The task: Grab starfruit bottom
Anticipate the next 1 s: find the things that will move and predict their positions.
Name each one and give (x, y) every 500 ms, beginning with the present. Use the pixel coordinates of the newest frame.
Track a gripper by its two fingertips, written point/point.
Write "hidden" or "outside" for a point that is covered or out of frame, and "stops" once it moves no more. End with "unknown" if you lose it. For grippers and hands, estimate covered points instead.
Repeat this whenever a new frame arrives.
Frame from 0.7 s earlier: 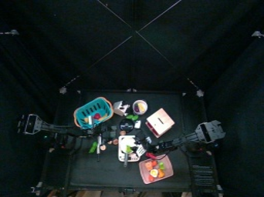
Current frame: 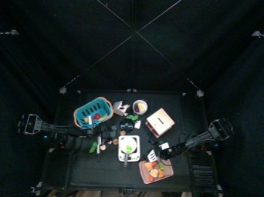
white slotted spatula: (156, 155) (169, 164) (167, 167)
right gripper: (145, 158)/(145, 156) (160, 166)/(159, 163) (159, 168)/(158, 166)

